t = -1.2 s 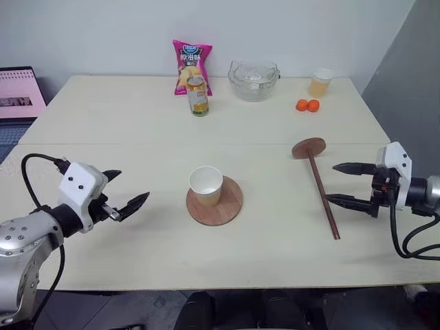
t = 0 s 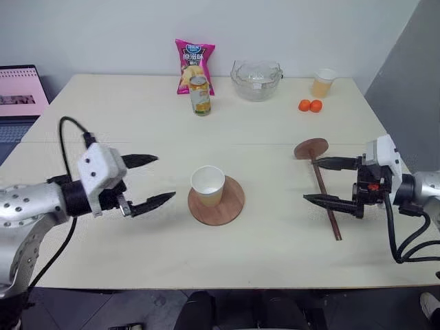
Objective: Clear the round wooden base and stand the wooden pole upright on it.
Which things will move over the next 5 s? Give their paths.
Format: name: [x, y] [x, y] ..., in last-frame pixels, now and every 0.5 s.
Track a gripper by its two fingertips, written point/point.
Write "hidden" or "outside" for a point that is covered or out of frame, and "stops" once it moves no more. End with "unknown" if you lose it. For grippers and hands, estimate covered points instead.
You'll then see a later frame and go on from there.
tan paper cup: [207, 186] [207, 186] [205, 186] [203, 185] [132, 188] [58, 188] [59, 189] [59, 189] [60, 189] hidden [60, 189]
left gripper: [158, 158]/[176, 192] [200, 178]/[198, 215] [205, 189]/[201, 210] [201, 192]/[201, 202] [134, 193]/[139, 201] [65, 191]/[73, 199] [66, 171]/[79, 186] [67, 150]/[85, 173] [116, 149]/[131, 178] [204, 172]/[211, 204] [235, 179]/[241, 211]
right gripper: [311, 162]/[302, 196] [298, 172]/[292, 208] [297, 172]/[290, 209] [293, 176]/[288, 215] [267, 180]/[271, 224] [243, 184]/[254, 230] [255, 172]/[260, 215] [266, 160]/[267, 199] [283, 156]/[273, 185] [302, 160]/[285, 175] [313, 163]/[301, 172]

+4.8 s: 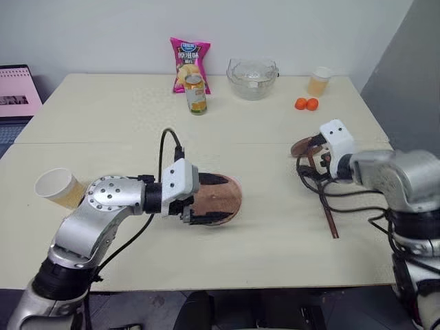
wooden pole with disc top: [316, 173] [316, 173] [312, 161] [301, 130] [246, 101] [211, 112] [202, 121] [199, 130] [198, 135] [199, 138] [198, 139]
left gripper: [228, 181]/[234, 213] [240, 178]/[246, 211] [237, 182]/[243, 214] [222, 187]/[230, 218] [175, 195]/[187, 223] [164, 196]/[177, 222] [162, 198]/[175, 223] [159, 201]/[171, 226] [160, 203]/[172, 228] [170, 194]/[181, 219] [172, 186]/[185, 212]
right gripper: [307, 160]/[297, 170] [315, 169]/[305, 176] [308, 166]/[304, 170] [294, 141]/[291, 144] [233, 125]/[229, 132] [199, 135]/[195, 142] [191, 140]/[188, 147] [189, 148]/[186, 155] [190, 152]/[187, 158] [192, 154]/[188, 160] [191, 156]/[188, 162]

